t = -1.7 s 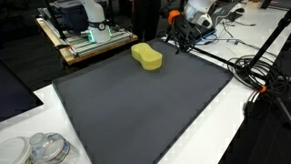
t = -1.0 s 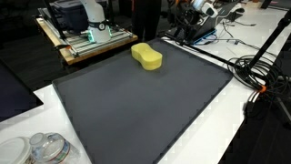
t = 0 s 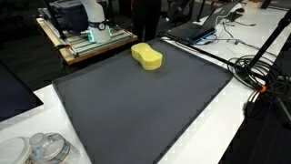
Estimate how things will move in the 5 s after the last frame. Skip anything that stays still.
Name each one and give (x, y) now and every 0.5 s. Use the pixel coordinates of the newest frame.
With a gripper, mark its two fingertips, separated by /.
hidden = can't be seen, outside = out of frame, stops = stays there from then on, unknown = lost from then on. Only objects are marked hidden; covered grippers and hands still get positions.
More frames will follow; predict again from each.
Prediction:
yellow sponge: (147, 56) (147, 56) (147, 56) (147, 56) (147, 56) (147, 56) (148, 57) (149, 56) (148, 53) (144, 41) (140, 26)
gripper: (165, 25)/(168, 26) (157, 22)/(163, 23) (149, 28)/(159, 27) (139, 42)/(150, 37) (139, 49)/(148, 40) (132, 59)/(141, 49) (140, 61)/(147, 52) (147, 60)/(150, 55) (147, 54)/(149, 53) (142, 43)/(143, 42) (141, 25)/(142, 25)

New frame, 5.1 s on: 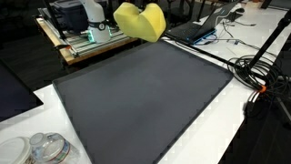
yellow sponge: (140, 22) (142, 9) (145, 1) (149, 31) (156, 85) stops
gripper: (141, 20)/(143, 21) (143, 3)/(144, 5) outside outside outside outside/(162, 9) (159, 28)/(167, 34) (178, 43)/(181, 46) (187, 46)/(187, 48) (186, 46)/(186, 47) (174, 46)/(176, 46)

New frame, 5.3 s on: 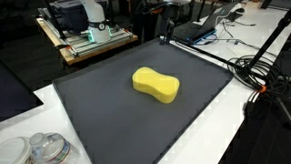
gripper: (162, 45)/(167, 45) (147, 44)/(155, 42) (132, 46)/(142, 40) (113, 45)/(126, 36) (104, 46)/(118, 33) (110, 62)/(123, 47) (122, 76)/(132, 58) (132, 84)/(138, 65) (156, 89)/(152, 70) (186, 85)/(172, 70) (195, 81)/(177, 68)

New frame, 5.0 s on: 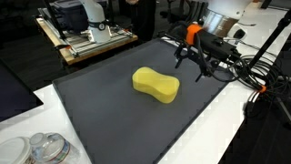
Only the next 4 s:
gripper: (195, 81)/(177, 68) (203, 75)/(184, 64) (195, 69)/(180, 57) (196, 63)/(182, 51) (190, 53)/(177, 41) (189, 45)/(177, 36) (172, 36)/(166, 29) (137, 27)/(142, 20) (116, 17)/(127, 11)

